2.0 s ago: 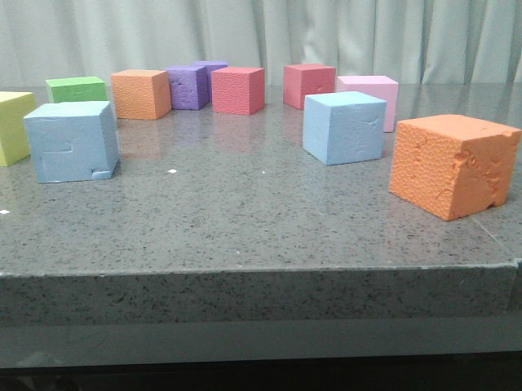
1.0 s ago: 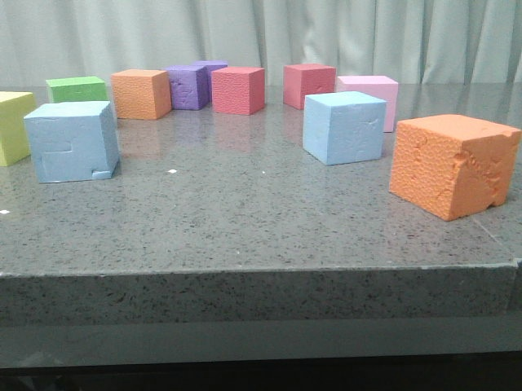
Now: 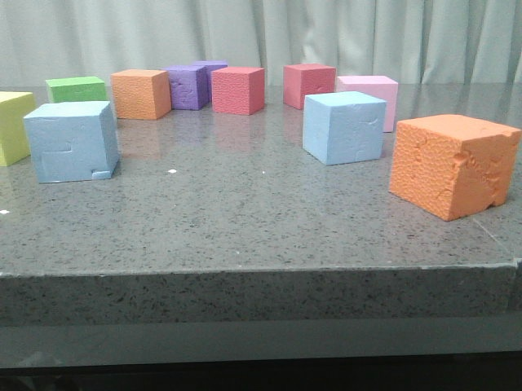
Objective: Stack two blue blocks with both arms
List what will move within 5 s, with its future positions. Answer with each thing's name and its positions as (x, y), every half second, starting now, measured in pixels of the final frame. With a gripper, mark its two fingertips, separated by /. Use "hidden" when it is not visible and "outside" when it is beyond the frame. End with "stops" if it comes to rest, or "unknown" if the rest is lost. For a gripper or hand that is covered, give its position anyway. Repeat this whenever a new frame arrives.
robot's right gripper: outside outside outside outside outside outside outside outside outside/(406, 11) (303, 56)/(356, 67) (303, 84)/(356, 93)

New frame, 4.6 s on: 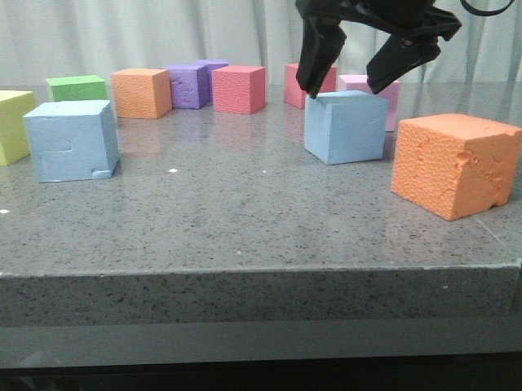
light blue foam block: (344, 128) (344, 126) (337, 122) (289, 119) (216, 138) (222, 150) stops
robot's right gripper: (302, 60)/(355, 71) (304, 91)/(355, 100) (304, 80)/(346, 89) (244, 75)/(290, 90) (171, 93)/(223, 97) (176, 112)/(226, 113) (166, 82)/(232, 86) outside outside outside outside

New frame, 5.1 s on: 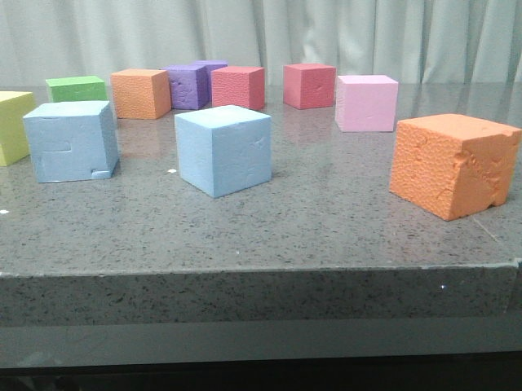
chipped light blue foam block: (73, 142) (73, 142) (73, 142) (73, 142) (76, 135) (97, 55) (155, 56) (210, 78) stops
robot's left gripper: outside outside (36, 22)/(106, 10) (63, 89)/(130, 79) (73, 88)/(118, 82) outside outside (205, 16)/(247, 6) (203, 15)/(254, 3) (202, 14)/outside outside

